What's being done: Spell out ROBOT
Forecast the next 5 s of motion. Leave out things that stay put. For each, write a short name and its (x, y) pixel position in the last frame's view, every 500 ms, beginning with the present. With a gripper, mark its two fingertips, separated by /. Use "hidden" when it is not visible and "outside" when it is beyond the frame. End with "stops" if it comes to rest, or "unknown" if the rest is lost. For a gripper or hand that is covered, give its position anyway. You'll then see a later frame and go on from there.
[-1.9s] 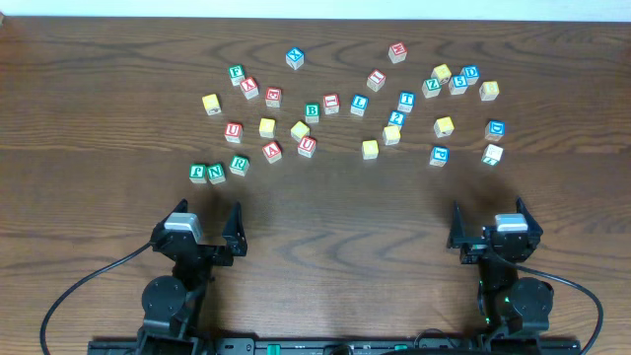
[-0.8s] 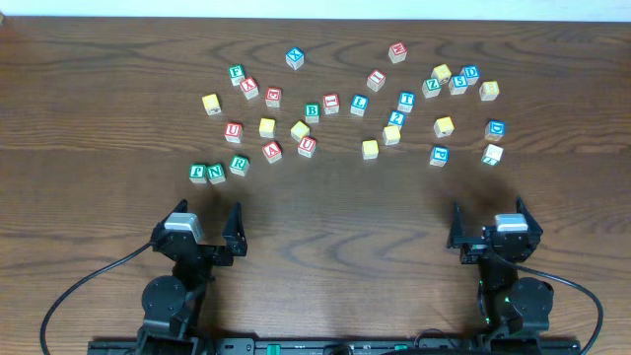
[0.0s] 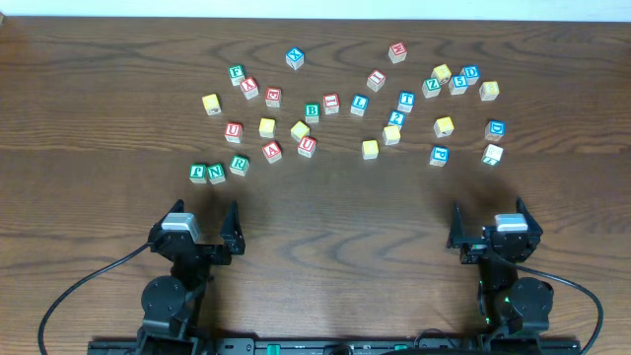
robot's left gripper: (183, 202)/(233, 203) (181, 204)/(231, 204) (171, 130)/(230, 135) (184, 109)/(239, 118) (196, 124)/(246, 133) (206, 135)/(253, 144) (210, 150)/(255, 158) (221, 160)/(264, 166) (228, 162)/(263, 168) stops

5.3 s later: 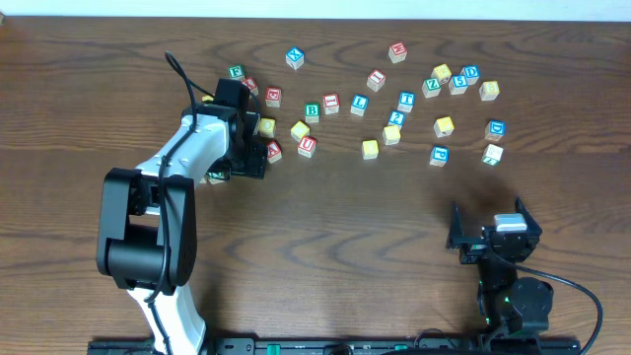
robot's left gripper: (230, 166)/(259, 172) (235, 165)/(255, 169) (239, 166)/(252, 168) (239, 167)/(250, 169) (239, 165)/(251, 166) (278, 192)/(290, 195) (267, 203)/(279, 204) (272, 204)/(284, 205) (272, 210)/(283, 211) (268, 207)/(289, 210) (268, 162)/(312, 171)

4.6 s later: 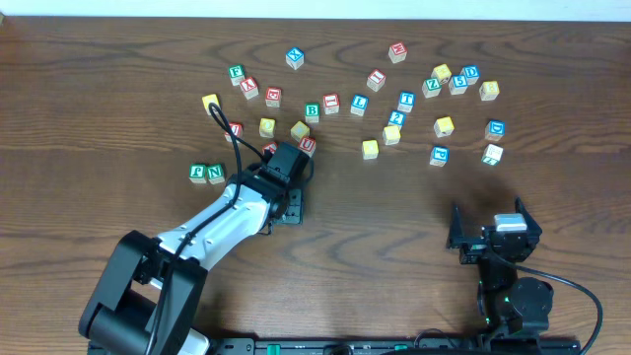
robot's left gripper: (265, 206)/(293, 209) (265, 151)/(312, 162) (235, 82)/(283, 88) (244, 117)/(287, 123) (245, 118)/(287, 124) (247, 123)/(288, 129) (249, 127)/(287, 133) (253, 127)/(284, 132) (262, 128)/(276, 130) (262, 128)/(274, 130) (241, 112)/(254, 114)

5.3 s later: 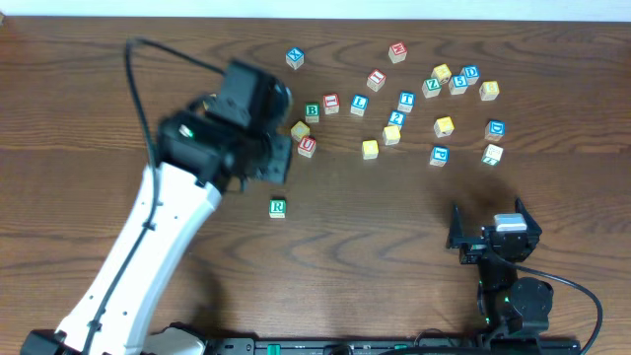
robot's left gripper: (269, 158)/(282, 162) (283, 201)/(294, 203) (286, 211)/(297, 213) (285, 208)/(297, 209) (290, 207)/(301, 210) (291, 209)/(302, 211) (292, 210)/(303, 212) (290, 210)/(305, 213) (294, 204)/(308, 206) (287, 182)/(306, 187) (283, 148)/(316, 158)

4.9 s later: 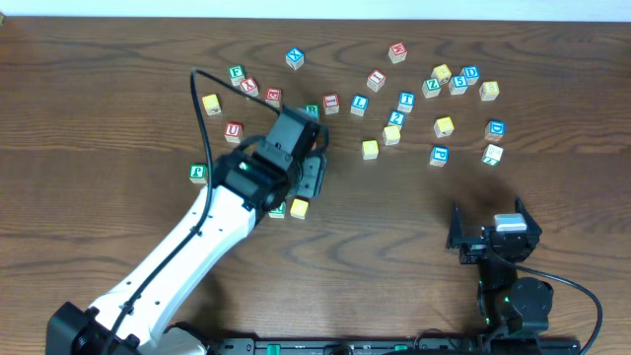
robot's left gripper: (282, 157)/(315, 167) (293, 95)/(327, 104) (303, 113)/(332, 119) (300, 109)/(329, 113) (301, 112)/(329, 116) (298, 106)/(322, 110) (297, 109)/(321, 113) (302, 110)/(317, 112) (302, 111)/(315, 113) (303, 112)/(314, 114) (292, 85)/(305, 87)

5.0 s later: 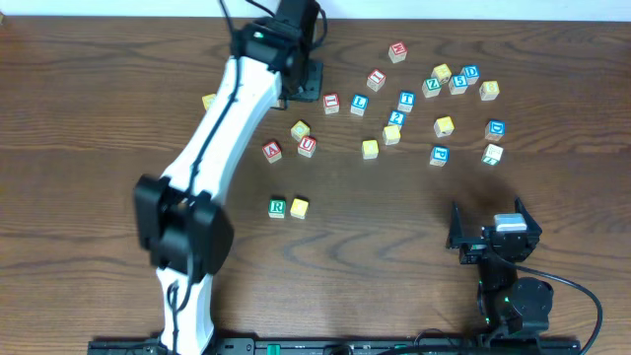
robot's left gripper: (292, 85)/(305, 87) (276, 122)/(289, 125) (318, 177)/(330, 182) (323, 211)/(335, 215) (322, 208)/(334, 211) (317, 206)/(329, 208) (312, 205)/(324, 206) (310, 204)/(322, 204) (307, 204)/(319, 204) stops

